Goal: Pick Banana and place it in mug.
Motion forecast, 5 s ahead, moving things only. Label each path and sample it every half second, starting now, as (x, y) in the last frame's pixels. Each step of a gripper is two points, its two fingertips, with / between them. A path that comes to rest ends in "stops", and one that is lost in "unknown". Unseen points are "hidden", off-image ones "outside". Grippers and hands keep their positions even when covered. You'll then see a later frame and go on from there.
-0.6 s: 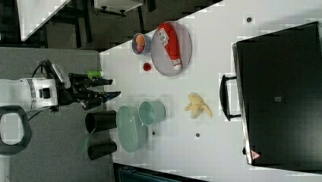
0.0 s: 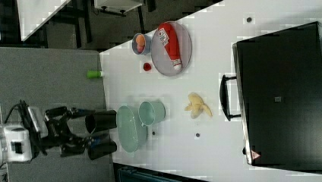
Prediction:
yellow peeled banana toy: (198, 106) (198, 106) (198, 106) (198, 107) (197, 109) (199, 104) (182, 105) (154, 107) (124, 114) (116, 123) (113, 129)
black robot gripper: (95, 112)/(109, 135) (130, 107)/(143, 128) (166, 103)/(178, 120) (183, 99)/(195, 114) (196, 106)/(204, 120) (198, 102)/(202, 110) (180, 104)/(183, 111) (150, 106)/(154, 114) (119, 112)/(123, 121) (112, 121)/(116, 129) (109, 127)/(113, 135)

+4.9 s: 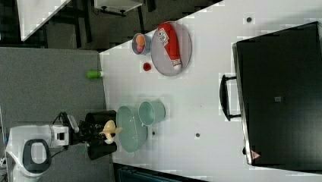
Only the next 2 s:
yellow peeled banana toy: (110, 131) (124, 124) (138, 117) (151, 111) (151, 111)
black robot gripper: (107, 128)/(110, 136) (117, 122)/(122, 132) (128, 115)/(134, 128) (134, 109)/(141, 124) (111, 108)/(118, 126)

